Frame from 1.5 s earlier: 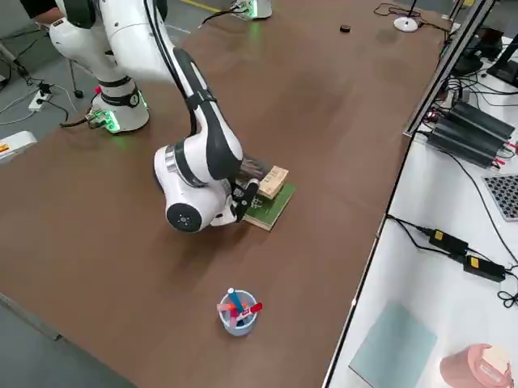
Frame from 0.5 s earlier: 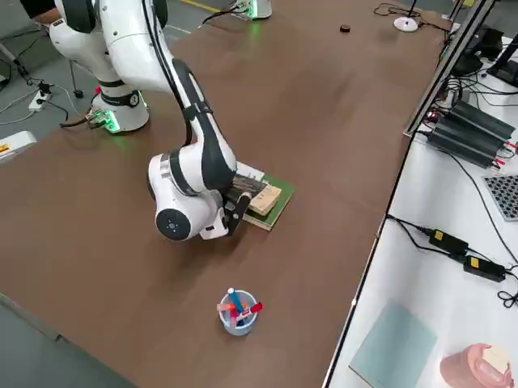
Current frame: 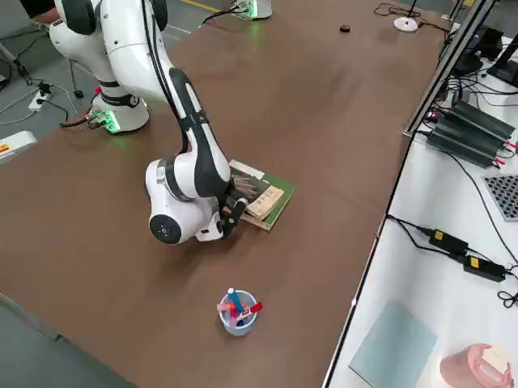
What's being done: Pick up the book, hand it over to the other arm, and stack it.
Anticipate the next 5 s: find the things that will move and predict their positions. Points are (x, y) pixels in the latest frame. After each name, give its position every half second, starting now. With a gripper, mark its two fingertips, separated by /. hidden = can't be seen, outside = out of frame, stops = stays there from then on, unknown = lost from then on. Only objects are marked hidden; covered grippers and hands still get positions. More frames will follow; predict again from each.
dark book with hand photo cover: (247, 189) (249, 188) (252, 186) (254, 185) stops
robot's right gripper: (230, 189)/(232, 185) (234, 189)/(236, 185) (240, 186)/(242, 182) (240, 187)/(242, 183) (241, 189)/(243, 185) (241, 188)/(243, 184) (241, 188)/(243, 184) (243, 187)/(245, 183) (242, 188)/(245, 183) (238, 194)/(246, 180) (233, 199)/(242, 183)

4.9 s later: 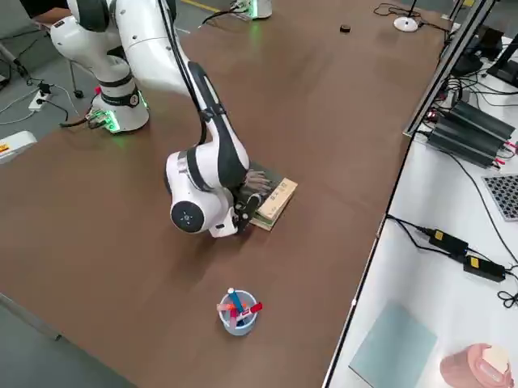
robot's right gripper: (235, 198)/(243, 182) (232, 201)/(240, 186) (230, 203)/(239, 187) (225, 198)/(236, 183) (229, 192)/(242, 177) (248, 181)/(264, 163) (264, 180)/(279, 158) (273, 170)/(285, 147) (279, 147)/(292, 128) (284, 128)/(296, 110) (281, 108)/(292, 89)

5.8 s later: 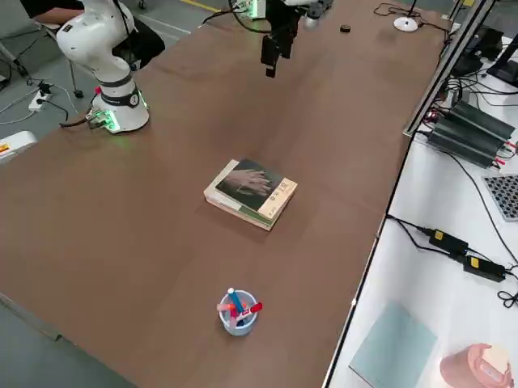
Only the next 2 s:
robot's right gripper: (271, 76)/(285, 58) (278, 59)/(296, 43) (277, 54)/(294, 38) (279, 68)/(294, 52) (278, 72)/(293, 56)

